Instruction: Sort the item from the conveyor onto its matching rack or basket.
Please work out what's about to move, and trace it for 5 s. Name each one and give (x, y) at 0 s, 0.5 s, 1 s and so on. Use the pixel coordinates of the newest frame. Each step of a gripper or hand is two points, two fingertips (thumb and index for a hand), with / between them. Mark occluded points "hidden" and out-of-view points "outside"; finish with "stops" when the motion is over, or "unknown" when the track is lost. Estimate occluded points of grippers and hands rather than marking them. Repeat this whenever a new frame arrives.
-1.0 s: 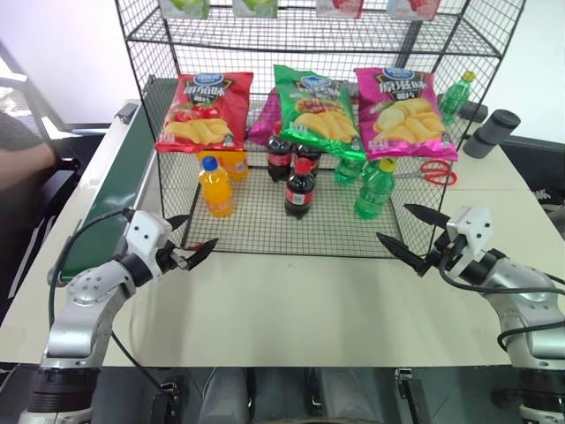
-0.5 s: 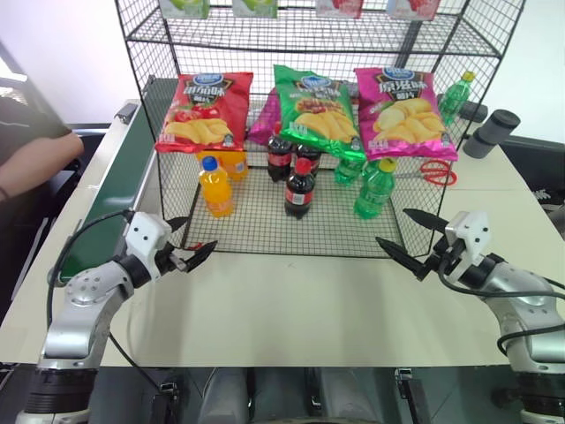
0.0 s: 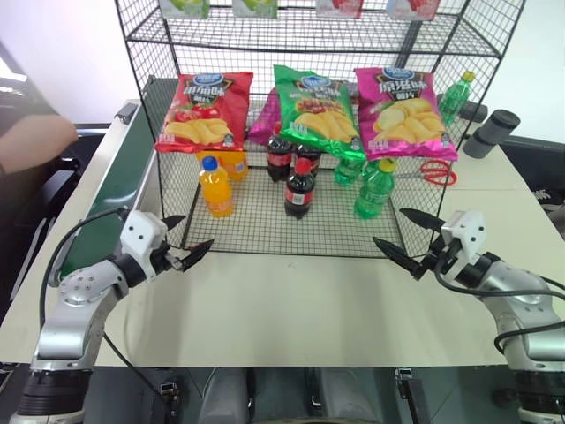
cola bottle with red cap: (299, 189) (299, 189) (299, 189) (281, 182) (121, 117) (113, 55) (147, 70) (139, 81) (131, 97) (123, 113) (113, 132)
left gripper: (186, 216)/(215, 238) (184, 217)/(213, 240) (182, 217)/(212, 240) (182, 217)/(213, 239) (179, 217)/(210, 238) (162, 208)/(197, 223) (80, 197)/(126, 200) (69, 205)/(116, 201) (76, 208)/(121, 204) (81, 210)/(125, 207) (84, 213)/(127, 210)
right gripper: (399, 209)/(373, 237) (395, 203)/(368, 231) (394, 201)/(367, 229) (394, 202)/(368, 230) (389, 201)/(364, 229) (381, 198)/(357, 226) (370, 199)/(345, 227) (343, 204)/(321, 233) (336, 202)/(314, 232) (329, 201)/(308, 232) (304, 212)/(285, 249)
human hand: outside (185, 148)/(200, 155) (303, 163)/(318, 163) (274, 155)/(287, 158) (79, 39)/(114, 48) (93, 28)/(109, 24) (127, 39)/(142, 32) outside outside outside outside

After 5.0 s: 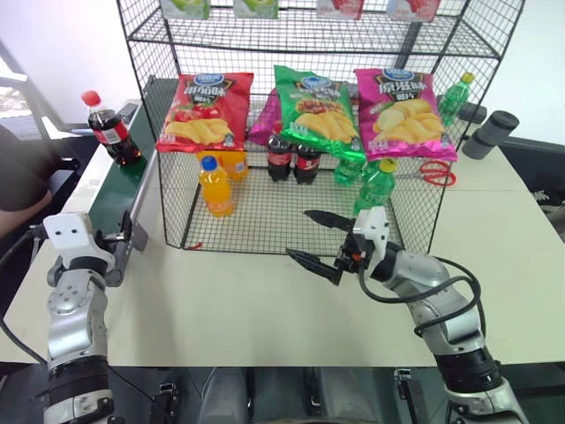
cola bottle with red cap: (113, 132) (102, 155) (88, 177) (74, 204) (80, 185) (159, 195) (279, 234) (289, 237) (293, 222) (300, 193) (294, 191)
left gripper: (84, 213)/(127, 210) (81, 212)/(124, 208) (76, 210)/(116, 206) (78, 208)/(109, 205) (88, 193)/(120, 192) (169, 201)/(194, 215) (281, 230)/(292, 266) (287, 231)/(300, 268) (267, 229)/(285, 265) (222, 215)/(251, 239) (223, 215)/(252, 240)
right gripper: (304, 212)/(285, 249) (299, 215)/(282, 252) (298, 213)/(280, 251) (296, 214)/(279, 252) (294, 214)/(278, 252) (291, 216)/(275, 254) (290, 215)/(275, 251) (289, 218)/(275, 246) (298, 204)/(281, 231) (307, 185)/(285, 195) (303, 181)/(280, 189)

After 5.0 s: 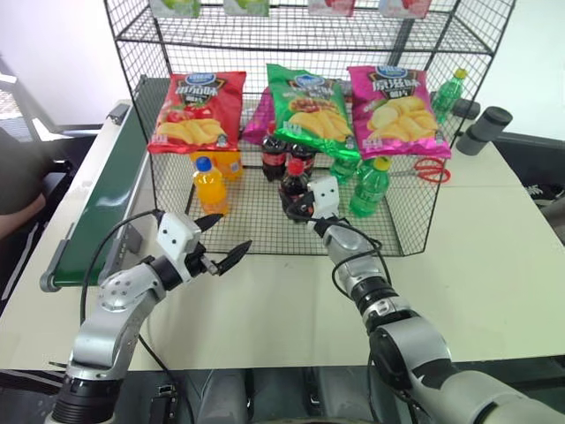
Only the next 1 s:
left gripper: (223, 215)/(252, 240) (215, 214)/(243, 240) (201, 213)/(230, 239)
right gripper: (303, 181)/(280, 189) (341, 191)/(311, 212) (380, 210)/(356, 239)

